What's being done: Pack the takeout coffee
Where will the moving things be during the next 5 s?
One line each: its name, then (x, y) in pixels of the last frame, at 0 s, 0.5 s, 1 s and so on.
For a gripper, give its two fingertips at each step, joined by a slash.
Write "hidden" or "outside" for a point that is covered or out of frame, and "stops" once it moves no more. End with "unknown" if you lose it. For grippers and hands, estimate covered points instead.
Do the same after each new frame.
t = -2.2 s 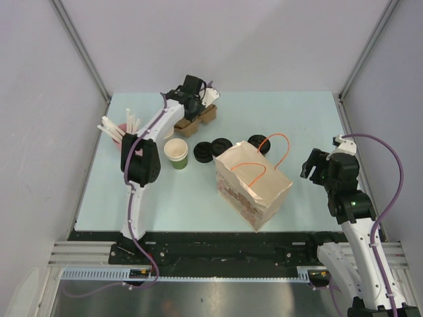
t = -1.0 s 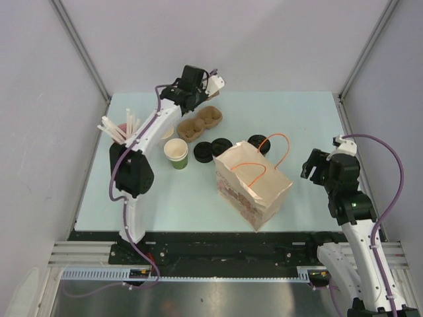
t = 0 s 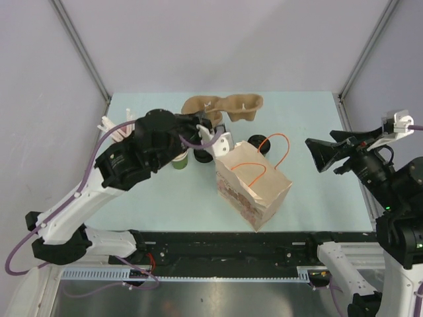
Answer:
brown pulp cup carrier: (222, 108) (233, 151) (247, 186) (256, 185) (264, 165) (267, 159) (270, 161) (286, 160) (302, 159) (315, 158) (320, 146)
robot's left gripper: (205, 113)/(205, 113) (210, 154)/(210, 154) (224, 184)/(224, 184) (233, 185)/(233, 185) (242, 171)/(242, 171) (244, 166)/(244, 166) (249, 170)/(249, 170) (267, 172)/(267, 172) (282, 170)/(282, 170) (298, 159)/(298, 159) (304, 150)/(304, 150)
robot's right gripper: (308, 137)/(330, 130) (283, 152)/(291, 125) (277, 159)/(273, 130) (292, 113)/(302, 94) (349, 130)/(368, 133) (298, 155)/(320, 158) (303, 158)/(318, 161) (304, 158)/(320, 163) (317, 148)/(334, 156) (323, 147)/(339, 158) (332, 142)/(350, 155)

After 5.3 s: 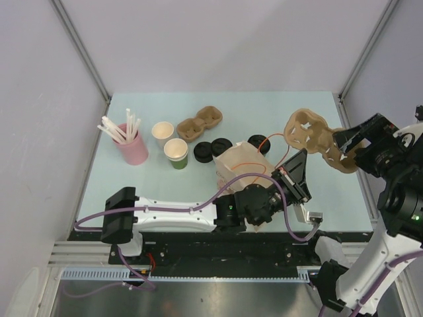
brown pulp cup carrier: (323, 141) (322, 115) (320, 116) (318, 119) (318, 122) (317, 125) (323, 125) (337, 124) (340, 123) (335, 127) (332, 132)
robot's left gripper: (306, 150)/(306, 150) (309, 125)/(309, 125) (307, 128)/(307, 128) (306, 131)/(306, 131) (305, 132)/(305, 132) (306, 135)/(306, 135) (307, 134)/(307, 135) (308, 123)/(298, 132) (267, 54)/(267, 84) (244, 110)/(240, 138) (257, 131)/(251, 154)
robot's right gripper: (337, 133)/(357, 148) (320, 130)/(340, 142) (308, 116)/(332, 127) (311, 117)/(336, 128) (310, 116)/(330, 126) (310, 120)/(328, 128) (315, 123)/(326, 128) (331, 123)/(342, 128) (338, 121)/(348, 126) (328, 125)/(338, 129) (326, 131)/(336, 134)

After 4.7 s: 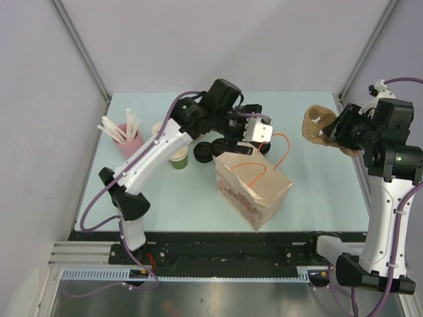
brown pulp cup carrier: (332, 131) (333, 131) (338, 128) (342, 127) (337, 129) (330, 130) (318, 121) (321, 122) (310, 129) (317, 129) (323, 129)
paper bag with orange handles: (253, 185) (251, 186) (245, 184) (274, 166) (278, 163) (279, 159) (281, 158) (283, 161) (294, 164) (302, 164) (308, 164)
robot's left gripper: (253, 123)/(248, 148) (250, 144)/(247, 156) (242, 154)/(242, 154) (251, 143)/(251, 143) (254, 144)/(254, 144) (253, 139)/(266, 148) (255, 132)/(266, 143) (266, 145)/(266, 145) (277, 150)/(277, 150) (287, 147)/(287, 147) (295, 145)/(295, 145)
robot's right gripper: (326, 129)/(336, 133) (326, 131)/(336, 134) (332, 124)/(343, 127) (337, 124)/(349, 127) (332, 128)/(344, 130) (324, 132)/(335, 134) (308, 121)/(319, 122) (312, 123)/(323, 123) (301, 129)/(312, 128) (316, 132)/(328, 132) (318, 127)/(329, 128)

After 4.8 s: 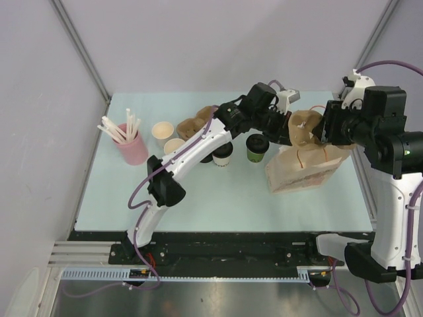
brown pulp cup carrier: (322, 129) (315, 136) (310, 143) (307, 149) (313, 145) stops
robot's left gripper: (292, 145)/(292, 145) (294, 145)/(294, 145) (291, 142)/(291, 142) (287, 137)/(287, 137) (289, 137)/(289, 137) (287, 132)/(287, 132) (284, 125)/(293, 139) (290, 152)/(292, 166) (292, 164)/(293, 184) (290, 180)/(290, 180) (293, 175)/(291, 181)
robot's right gripper: (315, 130)/(327, 130) (310, 138)/(320, 137) (307, 153)/(317, 152) (303, 151)/(313, 149) (311, 146)/(321, 146) (310, 149)/(319, 149) stops

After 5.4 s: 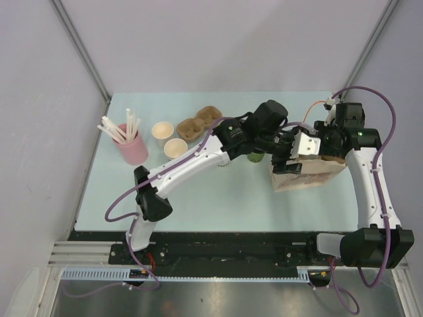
brown pulp cup carrier: (316, 146) (316, 146) (316, 146) (316, 146) (316, 146) (314, 147) (304, 149) (303, 155) (302, 157) (299, 156) (297, 159)
paper bag with orange handles: (307, 161) (307, 161) (307, 161) (307, 161) (307, 161) (306, 161) (300, 160) (300, 161) (300, 166) (300, 172) (297, 170)
robot's left gripper: (305, 150)/(301, 173) (300, 161)/(297, 174) (298, 160)/(294, 176) (297, 163)/(295, 175) (298, 166)/(294, 180) (297, 174)/(297, 174) (293, 161)/(293, 161) (293, 120)/(297, 137) (290, 142)/(292, 149) (289, 142)/(289, 142) (287, 139)/(287, 139)
robot's right gripper: (310, 151)/(319, 152) (310, 152)/(320, 153) (310, 152)/(320, 153) (310, 153)/(319, 154) (310, 153)/(319, 154) (308, 152)/(318, 153) (303, 156)/(313, 156) (300, 162)/(309, 161) (299, 165)/(308, 164) (298, 165)/(308, 164) (292, 168)/(301, 166)

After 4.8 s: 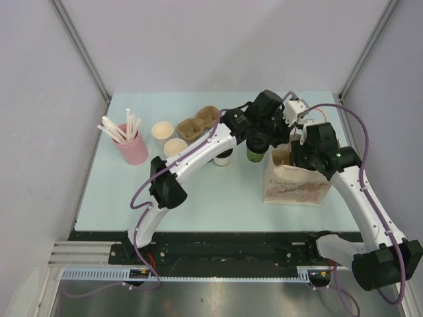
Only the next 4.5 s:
brown pulp cup carrier: (297, 156) (296, 163) (301, 168) (303, 169) hidden hidden hidden hidden hidden hidden
paper bag with orange handles: (298, 172) (296, 167) (298, 166) (302, 163) (305, 160) (305, 161) (304, 164) stops
robot's left gripper: (288, 141)/(288, 141) (284, 134)/(284, 134) (289, 133)/(289, 133) (290, 132)/(290, 132) (288, 131)/(288, 131) (290, 130)/(290, 130) (290, 128)/(290, 128) (292, 130)/(292, 130) stops
robot's right gripper: (293, 167)/(302, 166) (291, 170)/(300, 167) (297, 175)/(305, 172) (303, 180)/(312, 177) (302, 180)/(310, 178) (298, 179)/(309, 176) (292, 173)/(314, 167) (294, 160)/(318, 155) (294, 157)/(319, 151) (292, 156)/(316, 151)

